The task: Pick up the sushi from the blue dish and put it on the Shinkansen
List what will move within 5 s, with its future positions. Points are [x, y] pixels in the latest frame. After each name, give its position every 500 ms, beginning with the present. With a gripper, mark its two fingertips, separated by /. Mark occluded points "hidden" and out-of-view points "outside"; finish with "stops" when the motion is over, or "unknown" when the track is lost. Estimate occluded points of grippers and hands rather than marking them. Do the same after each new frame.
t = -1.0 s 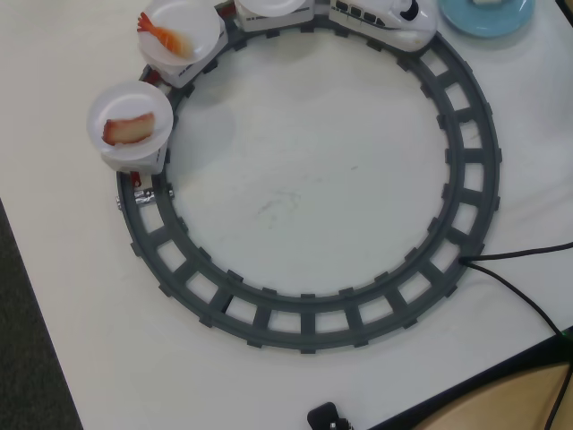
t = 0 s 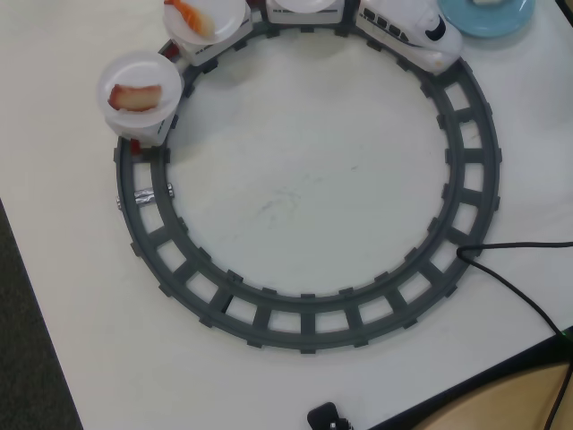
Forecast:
yellow egg sushi: [487, 0] [487, 0] [487, 0] hidden hidden hidden hidden [501, 33] [492, 41] [477, 53] [469, 67]
white toy Shinkansen locomotive: [411, 29] [422, 37] [433, 45] [442, 55] [451, 65] [459, 78] [467, 91] [472, 105] [476, 122] [479, 140] [481, 156]
orange shrimp sushi: [192, 16] [206, 10] [221, 3] [236, 0] [251, 0] [267, 0] [282, 0] [298, 0] [314, 0] [329, 0] [343, 0]
red-edged octopus sushi: [135, 98] [141, 83] [147, 68] [156, 54] [165, 41] [176, 29] [188, 18] [200, 11] [215, 5] [231, 0] [246, 0]
white robot gripper: outside outside [483, 0]/[483, 9] [483, 0]/[485, 13] [484, 0]/[485, 9] [490, 0]/[492, 3] outside [496, 22]/[504, 39] [486, 30]/[495, 48] [469, 44]/[479, 62] [459, 61]/[473, 77]

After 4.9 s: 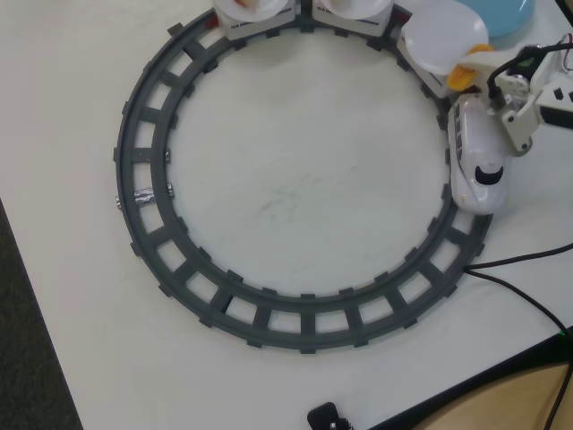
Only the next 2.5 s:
yellow egg sushi: [469, 68] [471, 64] [471, 64] [459, 70] [462, 81] [466, 90]
white toy Shinkansen locomotive: [481, 153] [481, 169] [479, 185] [476, 199] [471, 213] [466, 224]
orange shrimp sushi: [341, 0] [353, 0] [368, 0] [382, 0] [396, 5] [406, 11]
red-edged octopus sushi: [243, 0] [260, 0] hidden hidden hidden hidden
white robot gripper: [458, 62]/[473, 77] [459, 58]/[474, 74] [459, 57]/[474, 74] [458, 57]/[474, 81] [478, 41]/[501, 82] [531, 24]/[549, 64]

